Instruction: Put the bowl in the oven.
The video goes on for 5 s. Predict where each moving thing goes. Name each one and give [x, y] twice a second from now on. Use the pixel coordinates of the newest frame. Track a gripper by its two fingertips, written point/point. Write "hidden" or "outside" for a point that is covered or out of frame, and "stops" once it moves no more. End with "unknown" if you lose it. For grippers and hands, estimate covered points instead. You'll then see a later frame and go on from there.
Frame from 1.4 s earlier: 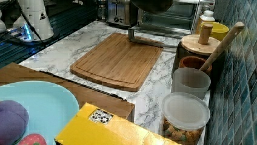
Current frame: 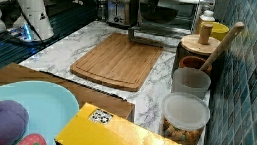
black bowl: [160, 12] [162, 12] [165, 12] [168, 12] [170, 12] [172, 13] stops
robot gripper: [152, 10]/[155, 7] [155, 10]/[158, 7] [158, 10]/[161, 7] [160, 10]/[164, 7] [163, 10]/[166, 7] [165, 11]/[168, 8] [164, 11]/[169, 7] [164, 12]/[170, 7] [162, 12]/[173, 6] [161, 12]/[176, 4] [157, 11]/[175, 4]

